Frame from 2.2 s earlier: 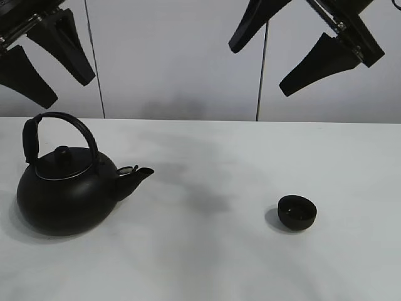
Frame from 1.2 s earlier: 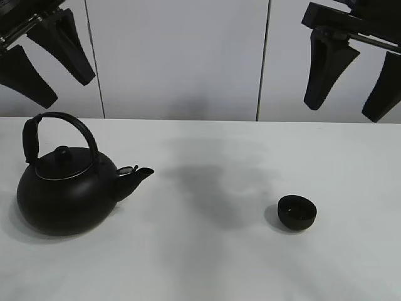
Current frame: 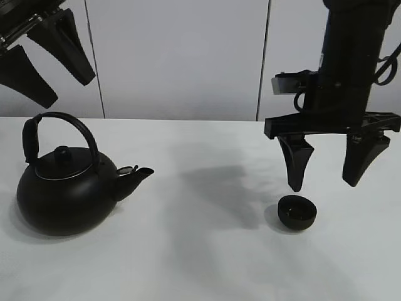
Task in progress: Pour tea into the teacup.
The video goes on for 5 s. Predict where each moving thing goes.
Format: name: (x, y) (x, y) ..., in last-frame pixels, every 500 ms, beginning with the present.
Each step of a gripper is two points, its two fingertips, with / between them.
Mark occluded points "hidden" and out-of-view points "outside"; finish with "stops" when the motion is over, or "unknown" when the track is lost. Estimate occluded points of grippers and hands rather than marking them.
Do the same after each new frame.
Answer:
small black teacup: (297, 213) (297, 213) (297, 213) (293, 213) (282, 194) (246, 177) (225, 188) (209, 205) (205, 213) stops
left gripper: (52, 103)/(90, 81) (52, 103)/(90, 81) (52, 103)/(90, 81) (52, 103)/(90, 81) (52, 103)/(90, 81) (54, 102)/(91, 80) (56, 98)/(93, 76) (58, 93)/(95, 72) stops
right gripper: (296, 190)/(350, 184) (281, 207)/(336, 196) (274, 222)/(325, 211) (268, 225)/(310, 217) (260, 205)/(297, 200) (224, 186)/(262, 185) (204, 198)/(241, 194) (189, 216)/(226, 210) (184, 225)/(223, 218) (180, 212)/(227, 202) (235, 159)/(288, 153)

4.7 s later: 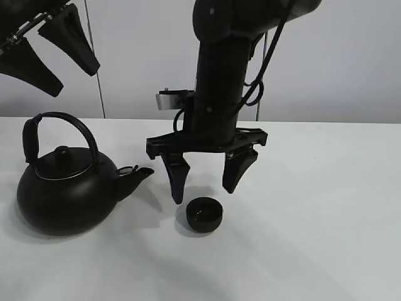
left gripper: (59, 92)/(95, 71) (59, 92)/(95, 71) (59, 92)/(95, 71) (59, 92)/(96, 71) (60, 92)/(96, 71) (60, 92)/(96, 71) (60, 92)/(96, 71) (60, 91)/(96, 70) (60, 90)/(97, 70) (59, 79)/(95, 60) (40, 23)/(77, 13)
right gripper: (178, 203)/(229, 192) (280, 125)/(334, 122) outside outside outside outside outside outside outside outside outside

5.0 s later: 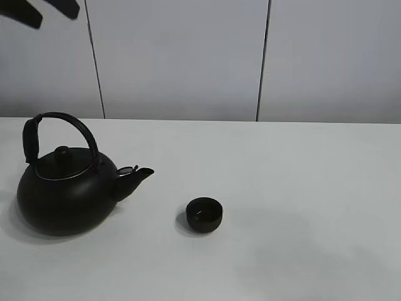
black teapot: (71, 184) (71, 184) (71, 184) (71, 184) (71, 184) (71, 184) (71, 184) (70, 184) (65, 184) (59, 188) (72, 176)
left gripper: (40, 23)/(77, 13) outside outside (4, 102)/(0, 94) (39, 137)/(29, 128) (49, 150)/(37, 139) (52, 146)/(44, 141) (49, 137)/(43, 133) (42, 137)/(38, 133) (38, 138)/(35, 134) (52, 123)/(49, 120)

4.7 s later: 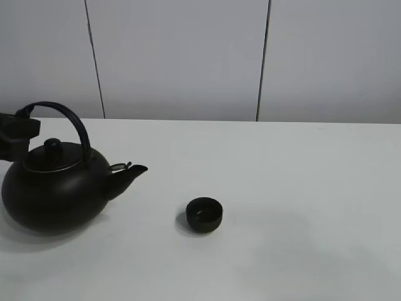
black teapot: (60, 179) (81, 174) (107, 165) (106, 169) (104, 173) (109, 169) (107, 168) (105, 168) (104, 169) (102, 171) (100, 174)
left gripper: (39, 128)/(36, 125) (62, 119)/(59, 116) (88, 109)/(85, 106) (88, 113)/(85, 110) (88, 117)/(85, 114) (94, 113)/(91, 110) (93, 113)/(89, 110) (91, 114)/(88, 110) (91, 114)/(88, 111) (91, 116)/(87, 113) (89, 120)/(86, 116)

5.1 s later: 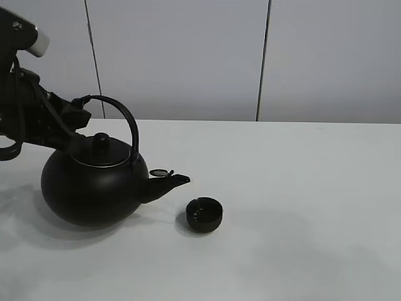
black teapot: (100, 174) (101, 174) (104, 170) (117, 153) (119, 143) (106, 149) (83, 167) (76, 170) (75, 174) (76, 190) (77, 198)
left gripper: (89, 120)/(86, 117) (89, 120)/(86, 117) (90, 117)/(86, 113) (94, 102)/(90, 99) (91, 94)/(87, 90) (72, 100)/(69, 96) (51, 115)/(47, 112) (47, 117)/(43, 113) (46, 122)/(42, 118) (49, 139)/(46, 135) (54, 145)/(50, 141)

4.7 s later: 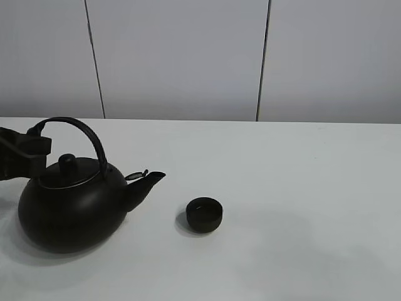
left gripper: (51, 147)/(47, 143) (56, 144)/(52, 140) (58, 141)/(51, 137) (57, 139)/(45, 133) (47, 160)/(34, 150) (18, 154)/(6, 147) outside outside outside outside outside

